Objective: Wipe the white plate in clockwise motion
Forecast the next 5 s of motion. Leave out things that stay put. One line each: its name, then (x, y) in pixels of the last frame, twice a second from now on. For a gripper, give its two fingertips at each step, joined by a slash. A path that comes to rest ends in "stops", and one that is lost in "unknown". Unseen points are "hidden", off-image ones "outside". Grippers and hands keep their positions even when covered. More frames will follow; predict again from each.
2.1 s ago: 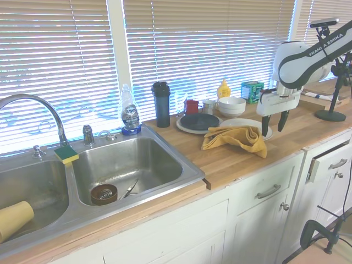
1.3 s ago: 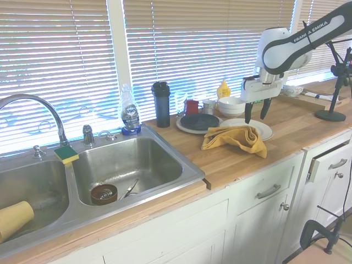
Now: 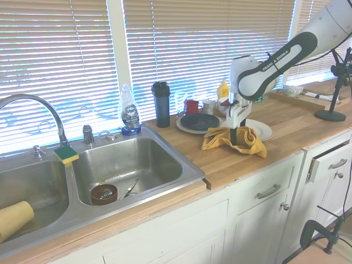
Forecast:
yellow cloth: (235, 140) (235, 140) (235, 140) (235, 139) (235, 138) (237, 120) (246, 109) (254, 121) (251, 130) (243, 128) (242, 127)
gripper: (241, 136)/(234, 143) (239, 135)/(231, 143) (238, 135)/(232, 140) (237, 135)/(234, 138) (236, 133)/(236, 133) (238, 107)/(238, 107) (251, 91)/(251, 91) (254, 114)/(254, 114) (250, 125)/(250, 125) (240, 124)/(240, 124) (244, 123)/(244, 123)

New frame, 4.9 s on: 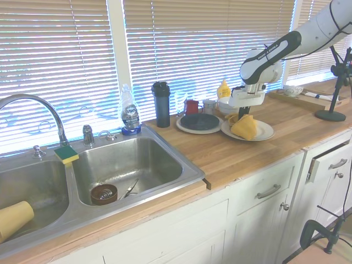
yellow cloth: (242, 126) (244, 129) (245, 133) (247, 133) (248, 128) (251, 125) (259, 127) (257, 132) (250, 127) (243, 122) (251, 126)
gripper: (242, 123)/(242, 123) (250, 125)/(250, 125) (253, 129)/(253, 129) (239, 129)/(239, 129) (240, 122)/(240, 122) (250, 121)/(250, 121) (261, 121)/(261, 121) (252, 126)/(252, 126) (239, 123)/(239, 123) (243, 117)/(243, 117) (255, 118)/(255, 118)

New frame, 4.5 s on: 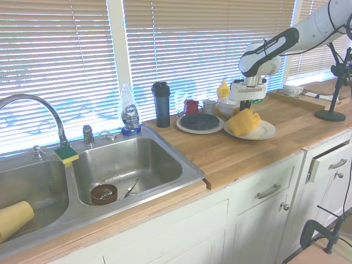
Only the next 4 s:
yellow cloth: (243, 122) (251, 126) (259, 130) (247, 128) (230, 124) (216, 133) (204, 144) (204, 148) (205, 150)
gripper: (243, 117)/(243, 117) (255, 118)/(255, 118) (261, 123)/(261, 123) (251, 126)/(251, 126) (232, 118)/(232, 118) (213, 121)/(213, 121) (204, 136)/(204, 136) (203, 141)/(203, 141) (205, 135)/(202, 135)

